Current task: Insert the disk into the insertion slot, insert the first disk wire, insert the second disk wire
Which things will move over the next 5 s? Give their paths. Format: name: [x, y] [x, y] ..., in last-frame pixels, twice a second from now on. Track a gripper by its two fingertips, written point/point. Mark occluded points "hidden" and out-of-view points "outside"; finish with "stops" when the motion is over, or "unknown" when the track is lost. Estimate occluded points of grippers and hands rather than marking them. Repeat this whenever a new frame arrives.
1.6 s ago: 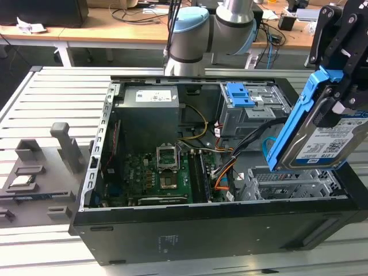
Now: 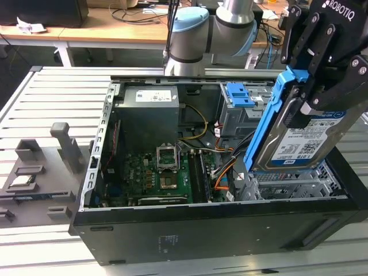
hard disk in blue caddy: [302, 124] [302, 125] [301, 127] [300, 128] [300, 130] [301, 133] [301, 136] [302, 139] [303, 139] [305, 139] [307, 139]
black Robotiq gripper: [294, 125]/[290, 116] [293, 126]/[289, 117] [292, 127]/[288, 118] [291, 128]/[287, 119] [291, 129]/[287, 121] [293, 132]/[289, 124] [295, 136]/[291, 127] [297, 139]/[293, 130] [299, 139]/[295, 131] [302, 139]/[298, 131] [304, 139]/[300, 131]

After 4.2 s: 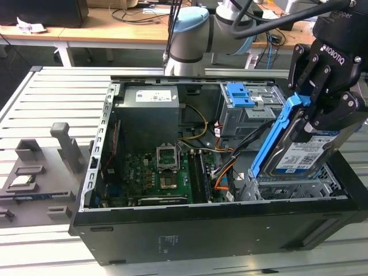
hard disk in blue caddy: [304, 139] [306, 139] [306, 141] [304, 144] [302, 147] [300, 150] [299, 152] [298, 154] [295, 158] [290, 167] [285, 176]
black Robotiq gripper: [300, 140]/[296, 131] [303, 139]/[299, 130] [303, 141]/[299, 132] [301, 144]/[297, 135] [299, 147]/[295, 139] [297, 150]/[293, 142] [296, 152]/[292, 143] [294, 154]/[290, 146] [293, 156]/[289, 148] [292, 157]/[287, 148] [291, 157]/[284, 148]

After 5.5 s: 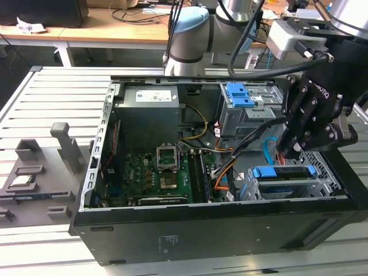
black Robotiq gripper: [290, 157]/[282, 148] [289, 155]/[283, 148] [287, 153]/[284, 149] [294, 150]/[290, 146] [300, 147]/[296, 143] [306, 144]/[303, 141] [312, 141]/[309, 138] [311, 139]/[308, 136] [308, 139]/[305, 136] [302, 142]/[299, 138] [298, 143]/[296, 140]

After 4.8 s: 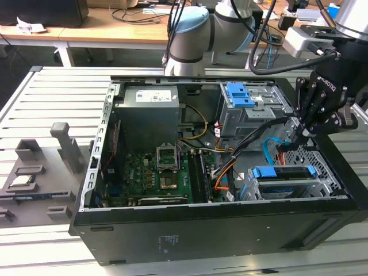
black Robotiq gripper: [298, 143]/[296, 140] [300, 144]/[295, 139] [302, 147]/[294, 136] [301, 147]/[293, 137] [300, 147]/[292, 137] [298, 149]/[291, 140] [297, 150]/[291, 142] [295, 149]/[292, 145] [295, 149]/[292, 146] [295, 151]/[292, 147] [296, 153]/[293, 149]

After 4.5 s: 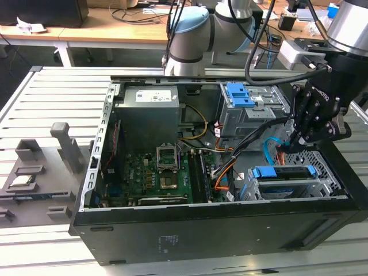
black power connector with red and orange wires: [291, 150] [292, 151] [293, 154] [296, 159] [297, 163] [298, 165] [298, 166] stops
black Robotiq gripper: [295, 151]/[292, 147] [296, 153]/[293, 149] [297, 156]/[294, 152] [298, 160]/[295, 157] [299, 164]/[296, 160] [300, 166]/[297, 163] [300, 168]/[297, 164] [300, 169]/[297, 166] [300, 170]/[297, 165] [301, 171]/[295, 163] [305, 165]/[299, 156]

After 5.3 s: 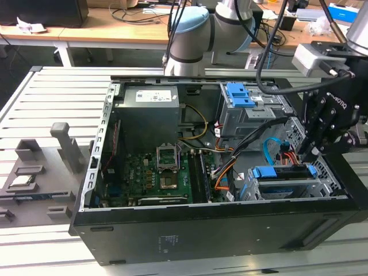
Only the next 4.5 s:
black Robotiq gripper: [308, 161]/[302, 152] [310, 153]/[305, 147] [311, 149]/[306, 144] [311, 149]/[306, 144] [311, 149]/[306, 143] [312, 149]/[305, 141] [312, 149]/[304, 140] [312, 149]/[303, 138] [311, 149]/[302, 137] [302, 147]/[294, 136]

